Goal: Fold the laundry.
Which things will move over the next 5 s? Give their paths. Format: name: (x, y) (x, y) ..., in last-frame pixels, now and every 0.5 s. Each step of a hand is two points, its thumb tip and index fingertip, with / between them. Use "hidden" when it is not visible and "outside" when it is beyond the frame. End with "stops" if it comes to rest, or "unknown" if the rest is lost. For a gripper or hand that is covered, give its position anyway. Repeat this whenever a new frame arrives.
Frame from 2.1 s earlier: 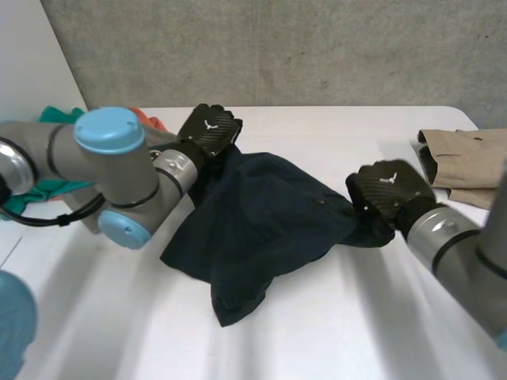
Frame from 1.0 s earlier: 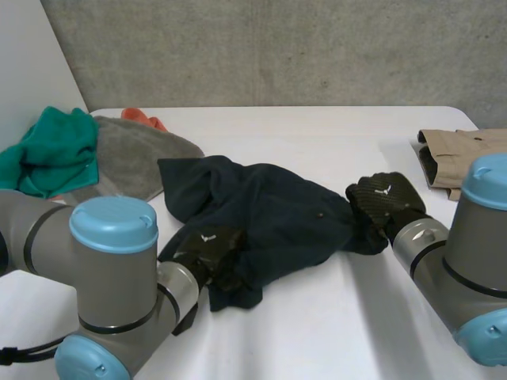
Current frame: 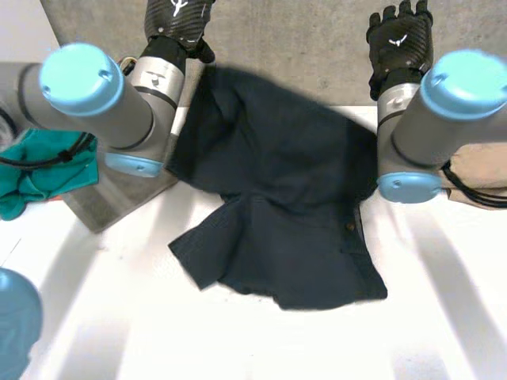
dark shorts: (279, 194) (282, 219) (281, 214) (278, 214) (274, 219) (271, 224) (269, 225) (275, 244) (284, 268) (284, 252) (284, 237)
left robot hand: (211, 59)/(215, 0) (195, 207)/(200, 151) (208, 274)/(218, 234) (206, 261)/(220, 222) (196, 271)/(212, 222) (190, 288)/(208, 233) (195, 310)/(215, 266) (193, 332)/(209, 299) (193, 356)/(204, 325) (203, 307)/(215, 272) (213, 259)/(226, 219)
right robot hand: (373, 93)/(373, 16) (369, 229)/(348, 166) (369, 296)/(345, 257) (370, 280)/(349, 252) (372, 272)/(353, 244) (374, 266)/(356, 238) (373, 268)/(356, 240) (388, 289)/(368, 262) (402, 303)/(379, 277) (388, 258)/(368, 232) (373, 213)/(356, 187)

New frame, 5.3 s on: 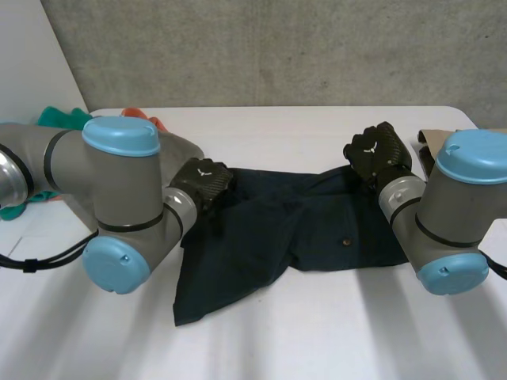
dark shorts: (284, 228) (284, 220) (284, 211) (285, 212) (330, 225) (276, 227) (272, 238) (275, 239) (275, 238) (274, 238) (269, 211)
left robot hand: (219, 230)/(233, 187) (225, 194)/(241, 142) (231, 158)/(249, 98) (219, 187)/(238, 113) (201, 178)/(218, 99) (200, 178)/(213, 94) (251, 209)/(261, 134) (244, 250)/(253, 189) (254, 224)/(283, 162) (265, 199)/(314, 135) (265, 179)/(321, 111)
right robot hand: (364, 186)/(349, 161) (360, 173)/(348, 133) (356, 160)/(347, 106) (379, 247)/(368, 207) (442, 196)/(424, 170) (247, 215)/(228, 206) (326, 212)/(304, 142) (305, 252)/(280, 198) (310, 261)/(288, 216) (315, 270)/(296, 234) (310, 228)/(292, 196)

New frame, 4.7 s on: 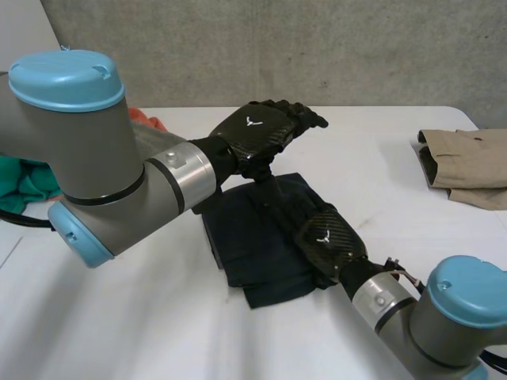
dark shorts: (273, 237) (265, 194) (479, 54) (482, 144) (482, 152) (482, 158) stops
gray towel: (127, 170) (127, 170) (127, 170) (127, 170) (127, 170) (127, 170) (127, 170) (129, 168) (134, 163) (140, 157) (143, 154)
left robot hand: (269, 188)/(326, 124) (261, 173)/(318, 103) (268, 161)/(318, 68) (284, 179)/(337, 88) (292, 157)/(345, 55) (208, 142)/(244, 53) (104, 177)/(122, 129) (121, 168)/(131, 138) (136, 163)/(148, 133) (152, 158)/(171, 111) (150, 165)/(166, 129)
right robot hand: (317, 273)/(299, 241) (305, 198)/(287, 166) outside outside outside outside (359, 251)/(314, 182) (359, 259)/(315, 191) (370, 252)/(330, 183) (389, 237)/(356, 165) (393, 236)/(363, 165)

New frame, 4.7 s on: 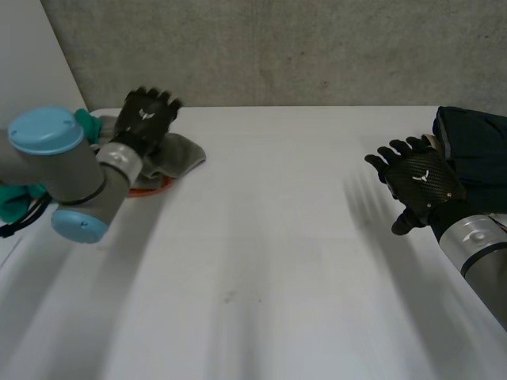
gray towel: (143, 154) (143, 154) (218, 119) (238, 117) (257, 115) (276, 146) (292, 197) (302, 229) (299, 231) stops
green sweatshirt: (49, 161) (49, 161) (67, 198) (90, 202) (114, 206) (123, 207) (123, 207) (125, 205) (117, 186) (95, 187) (78, 188)
left robot hand: (158, 156)/(180, 103) (144, 170)/(157, 146) (257, 51)/(273, 24) outside outside outside outside (137, 177)/(151, 116) (70, 123)/(73, 99) (145, 191)/(162, 139) (215, 257)/(244, 188)
right robot hand: (396, 230)/(366, 158) (391, 240)/(361, 170) (408, 222)/(384, 149) (380, 194)/(366, 140) (352, 166)/(348, 130) (373, 165)/(370, 138) (428, 183)/(420, 157) (455, 201)/(444, 176) (440, 215)/(429, 194) (432, 219)/(420, 196) (425, 223)/(411, 198)

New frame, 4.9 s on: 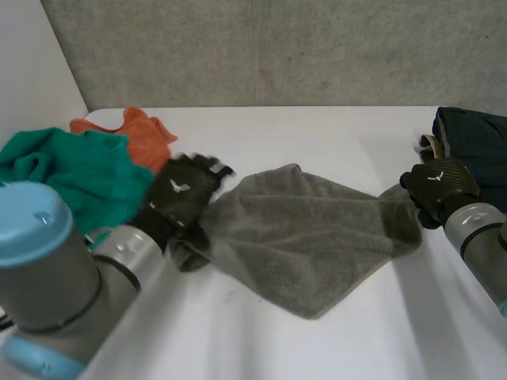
gray towel: (296, 233) (296, 233) (301, 225) (292, 203) (346, 131) (336, 132) (305, 154) (287, 216) (274, 262) (275, 215) (280, 147)
left robot hand: (204, 245)/(233, 172) (257, 301)/(290, 251) (266, 265)/(288, 228) (187, 189)/(202, 158) outside outside (261, 212)/(276, 186) (224, 209)/(237, 185) (192, 206)/(203, 184) (149, 165)/(157, 142) (119, 90)/(125, 65)
right robot hand: (425, 222)/(412, 198) (423, 226)/(409, 201) (431, 218)/(416, 195) (445, 179)/(426, 159) outside outside (337, 36)/(318, 12) (332, 183)/(307, 136) (320, 298)/(293, 242) (373, 213)/(355, 184) (467, 77)/(453, 51)

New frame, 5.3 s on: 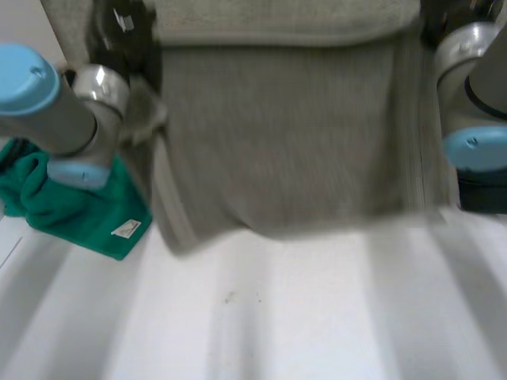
gray towel: (289, 131) (286, 158) (284, 178) (282, 193) (290, 210) (301, 228) (304, 100) (300, 96) (298, 219) (311, 238) (315, 233)
left robot hand: (152, 70)/(157, 46) (175, 175)/(185, 152) (174, 230)/(186, 205) (157, 250)/(168, 224) (125, 243)/(137, 217) (89, 230)/(103, 204) (112, 121)/(123, 94) (133, 131)/(144, 106) (147, 240)/(161, 219) (166, 215)/(179, 186) (182, 188)/(198, 146)
right robot hand: (429, 44)/(423, 20) (428, 141)/(420, 119) (429, 189)/(419, 167) (431, 203)/(421, 182) (461, 208)/(446, 187) (499, 210)/(477, 188) (489, 106)/(480, 82) (469, 116)/(462, 93) (453, 229)/(437, 210) (450, 215)/(436, 188) (434, 184)/(424, 146)

